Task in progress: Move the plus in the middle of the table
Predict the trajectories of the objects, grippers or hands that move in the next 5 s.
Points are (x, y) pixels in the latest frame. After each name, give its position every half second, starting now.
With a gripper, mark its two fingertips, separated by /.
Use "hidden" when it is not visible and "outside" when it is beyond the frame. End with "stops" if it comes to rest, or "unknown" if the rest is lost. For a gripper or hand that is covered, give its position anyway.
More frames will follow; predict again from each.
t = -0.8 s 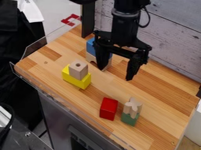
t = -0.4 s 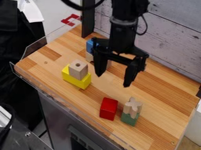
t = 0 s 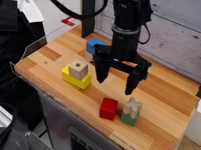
wooden plus-shaped block: (133, 107) (133, 107) (133, 107) (133, 107) (133, 107) (131, 107) (131, 104) (131, 84) (131, 79) (132, 82) (133, 84)
black robot gripper: (101, 83)/(128, 94) (104, 89)/(131, 101) (106, 93)/(133, 105) (110, 95)/(139, 109) (115, 102)/(144, 117) (120, 108)/(139, 117) (121, 107)/(137, 115) (121, 87)/(137, 93) (122, 82)/(137, 88) (123, 85)/(137, 91) (124, 88)/(137, 93)

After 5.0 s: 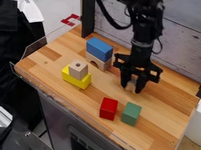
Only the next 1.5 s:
black robot gripper: (124, 88)/(137, 93) (121, 85)/(139, 93) (119, 63)/(146, 73) (110, 62)/(138, 75)

